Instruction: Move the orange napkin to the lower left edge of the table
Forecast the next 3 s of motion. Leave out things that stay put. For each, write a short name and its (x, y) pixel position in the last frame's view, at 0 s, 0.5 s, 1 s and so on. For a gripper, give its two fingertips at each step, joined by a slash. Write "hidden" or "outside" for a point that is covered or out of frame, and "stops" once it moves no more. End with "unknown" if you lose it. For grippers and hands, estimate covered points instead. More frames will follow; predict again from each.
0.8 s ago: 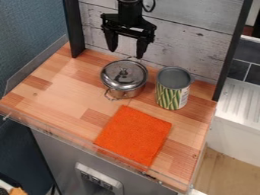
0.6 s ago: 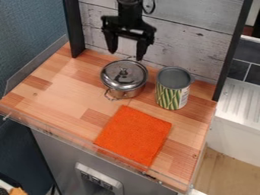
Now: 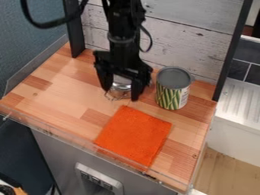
orange napkin: (134, 136) (133, 135) (132, 135) (100, 121) (68, 107) (57, 103) (46, 99)
black robot gripper: (106, 91)/(134, 101) (115, 118)/(143, 129) (116, 131)/(141, 143) (84, 117)/(107, 128) (54, 104)/(74, 114) (41, 96)/(62, 105) (28, 88)/(50, 96)

